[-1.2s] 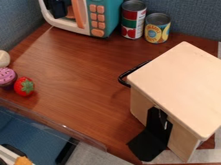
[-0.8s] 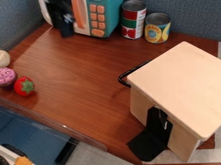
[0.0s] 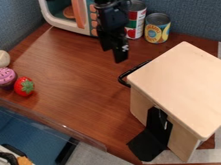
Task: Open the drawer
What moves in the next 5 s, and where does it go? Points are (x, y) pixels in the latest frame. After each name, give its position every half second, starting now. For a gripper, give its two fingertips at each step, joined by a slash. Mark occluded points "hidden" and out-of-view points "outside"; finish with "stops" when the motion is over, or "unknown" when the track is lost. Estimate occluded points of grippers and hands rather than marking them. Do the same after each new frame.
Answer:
wooden drawer with red front: (167, 97) (167, 97) (167, 97) (166, 97) (157, 90) (146, 81) (138, 76) (137, 74) (136, 74) (135, 73) (134, 71)
black robot gripper: (107, 50)/(121, 62) (113, 59)/(129, 70) (118, 71)/(133, 80) (124, 77)/(132, 81) (119, 74)/(126, 77) (111, 65)/(117, 69) (105, 57)/(112, 61) (105, 55)/(111, 59) (104, 55)/(110, 58) (103, 54)/(109, 58) (102, 52)/(108, 56)

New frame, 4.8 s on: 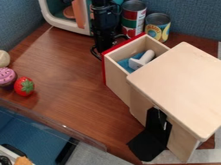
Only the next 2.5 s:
wooden drawer with red front: (134, 72) (132, 71) (128, 70) (125, 70) stops
black robot gripper: (102, 53)/(109, 57) (100, 51)/(107, 54) (97, 51)/(103, 55) (93, 51)/(101, 55) (88, 49)/(104, 58) (89, 49)/(105, 58)

